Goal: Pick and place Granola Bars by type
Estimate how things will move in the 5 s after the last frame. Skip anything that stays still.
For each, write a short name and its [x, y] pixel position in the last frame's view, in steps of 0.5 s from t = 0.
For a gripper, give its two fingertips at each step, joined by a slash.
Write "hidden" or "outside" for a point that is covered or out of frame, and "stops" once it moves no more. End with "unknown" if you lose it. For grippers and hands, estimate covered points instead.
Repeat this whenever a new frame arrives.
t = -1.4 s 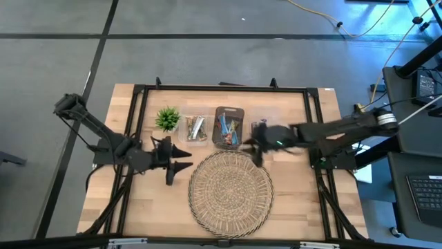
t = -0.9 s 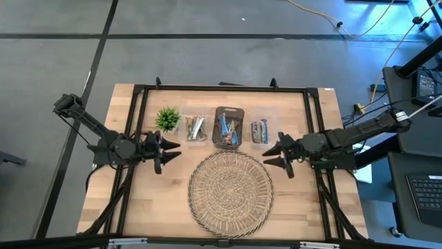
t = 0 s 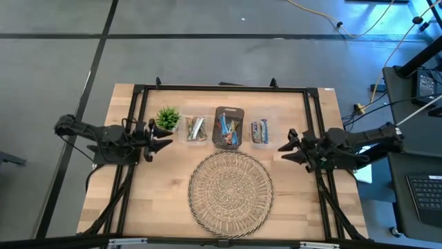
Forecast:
robot's left gripper: [173, 134]/[173, 141] [171, 129]/[171, 135] [171, 129]/[171, 135] [170, 126]/[171, 132] [174, 129]/[174, 136] stops

